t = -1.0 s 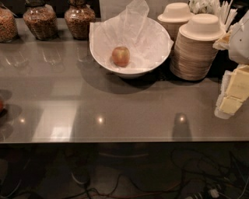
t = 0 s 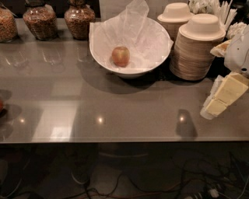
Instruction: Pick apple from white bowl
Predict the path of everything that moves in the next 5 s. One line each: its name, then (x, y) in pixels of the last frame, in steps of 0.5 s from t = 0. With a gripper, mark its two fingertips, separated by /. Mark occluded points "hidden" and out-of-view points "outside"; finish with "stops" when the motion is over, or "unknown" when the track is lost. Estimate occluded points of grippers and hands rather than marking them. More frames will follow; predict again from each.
red-yellow apple: (121, 56) (121, 56) (121, 56) (121, 56) (121, 56) (121, 56) (121, 56) (121, 56) (121, 56) (122, 57) (126, 58)
robot gripper: (205, 116)/(211, 52) (180, 101)/(197, 47) (156, 81)/(178, 38) (138, 61)/(157, 28) (126, 54)/(140, 28) (116, 54)/(129, 30) (112, 60)/(124, 35) (111, 63)/(123, 39) (111, 65)/(123, 42) (115, 67)/(125, 45) (121, 66)/(128, 49)

